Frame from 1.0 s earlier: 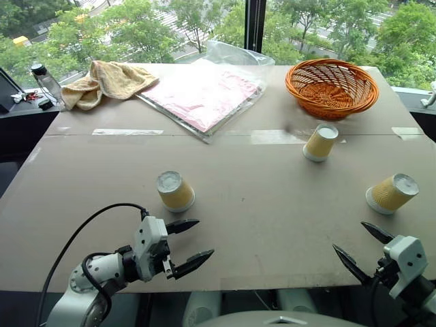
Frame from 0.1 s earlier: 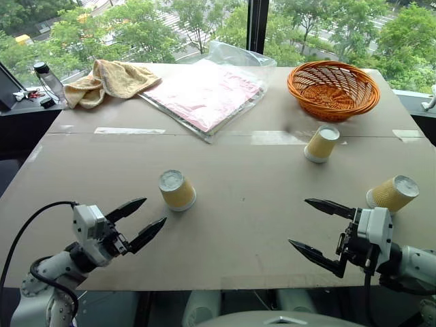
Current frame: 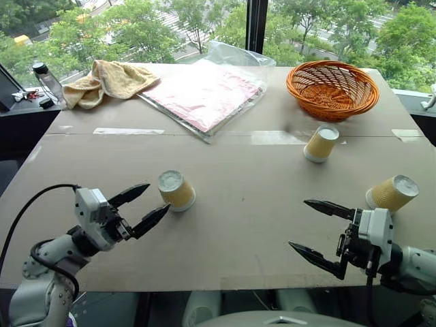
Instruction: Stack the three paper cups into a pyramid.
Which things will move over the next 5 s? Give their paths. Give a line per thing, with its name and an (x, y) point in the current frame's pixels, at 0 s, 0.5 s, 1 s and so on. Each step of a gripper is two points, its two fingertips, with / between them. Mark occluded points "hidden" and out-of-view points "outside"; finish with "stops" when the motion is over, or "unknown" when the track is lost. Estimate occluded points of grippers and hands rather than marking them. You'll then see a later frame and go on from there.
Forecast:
yellow paper cup: (176, 191) (181, 189) (198, 180) (222, 173) (236, 169) (236, 169) (236, 169) (233, 168) (230, 169) stops
yellow paper cup: (392, 194) (392, 194) (392, 194) (392, 194) (391, 194) (389, 194) (310, 177) (267, 174) (267, 170) (268, 180) (268, 180)
left gripper: (151, 184)/(171, 203) (167, 175)/(187, 191) (191, 158)/(210, 174) (219, 142)/(232, 163) (233, 136)/(243, 163) (247, 163)/(253, 200) (203, 172)/(211, 202) (177, 178)/(186, 208) (173, 177)/(183, 207) (179, 173)/(189, 203) (187, 174)/(199, 201)
right gripper: (287, 242)/(303, 201) (288, 241)/(306, 202) (296, 234)/(318, 198) (325, 204)/(361, 181) (361, 179)/(403, 168) (378, 182)/(407, 176) (302, 174)/(325, 161) (260, 173)/(278, 157) (267, 167)/(289, 146) (284, 147)/(310, 128) (264, 179)/(284, 154)

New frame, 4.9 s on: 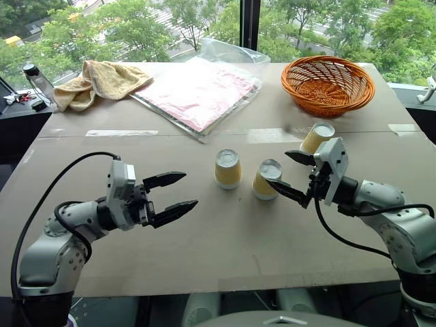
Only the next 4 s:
yellow paper cup: (268, 180) (268, 180) (259, 177) (256, 178) stops
yellow paper cup: (317, 141) (317, 141) (317, 141) (317, 141) (317, 141) (314, 139) (294, 133) (248, 144) (245, 150)
left gripper: (187, 174)/(198, 201) (190, 175)/(201, 202) (189, 177)/(200, 204) (190, 177)/(201, 205) (191, 178)/(202, 206) (190, 177)/(202, 205) (180, 170)/(192, 198) (159, 182)/(166, 210) (159, 185)/(166, 212)
right gripper: (264, 178)/(285, 153) (262, 183)/(281, 159) (253, 177)/(270, 160) (274, 156)/(296, 140) (295, 134)/(321, 120) (304, 129)/(326, 119) (283, 127)/(306, 113) (234, 142)/(253, 118) (231, 152)/(249, 122)

